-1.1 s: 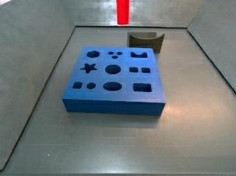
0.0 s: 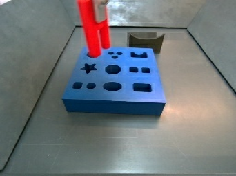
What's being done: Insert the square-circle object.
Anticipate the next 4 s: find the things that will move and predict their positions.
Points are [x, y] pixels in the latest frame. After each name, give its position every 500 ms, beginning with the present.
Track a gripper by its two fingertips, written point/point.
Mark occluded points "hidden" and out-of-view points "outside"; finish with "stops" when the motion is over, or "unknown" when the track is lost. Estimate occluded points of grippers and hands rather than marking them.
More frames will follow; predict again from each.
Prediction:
red square-circle peg: [96, 25] [83, 38] [84, 54] [77, 66] [77, 68] [79, 70] [77, 75] [86, 85] [88, 90]
blue board with shaped holes: [115, 78] [115, 78] [115, 78] [115, 78] [115, 78] [113, 78] [111, 79] [118, 85] [121, 88]
gripper: [102, 19]/[87, 16] [86, 37]/[78, 30] [83, 52]/[81, 43] [72, 69]/[76, 59] [71, 68]/[77, 58] [77, 68]/[83, 58] [73, 76]/[79, 67] [81, 86]/[86, 76] [83, 92]/[88, 81]

